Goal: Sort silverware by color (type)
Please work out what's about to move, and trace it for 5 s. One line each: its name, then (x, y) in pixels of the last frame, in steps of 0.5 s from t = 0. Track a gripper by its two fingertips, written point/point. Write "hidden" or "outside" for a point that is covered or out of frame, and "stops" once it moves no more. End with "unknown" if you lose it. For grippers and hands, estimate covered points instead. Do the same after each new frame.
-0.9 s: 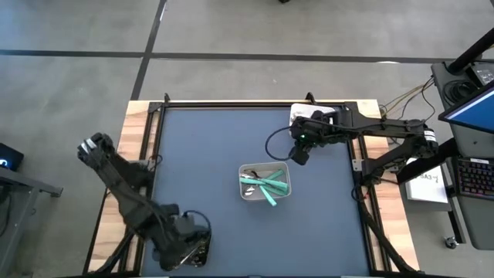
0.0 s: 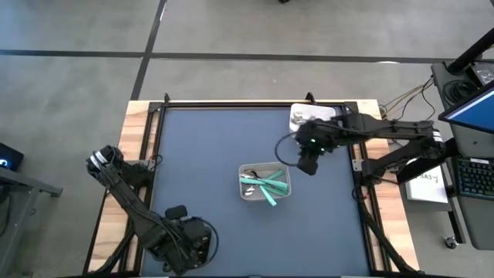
robot's left gripper: (193, 234)/(195, 240) (191, 194)/(196, 199) (194, 179)/(199, 183) (189, 170)/(193, 175) (224, 204)/(223, 210) (222, 186)/(219, 192) (201, 152)/(203, 156) (196, 152)/(198, 156) stops
robot's right gripper: (299, 154)/(301, 149) (307, 161)/(309, 157) (312, 160)/(315, 157) (315, 167)/(317, 163) stops

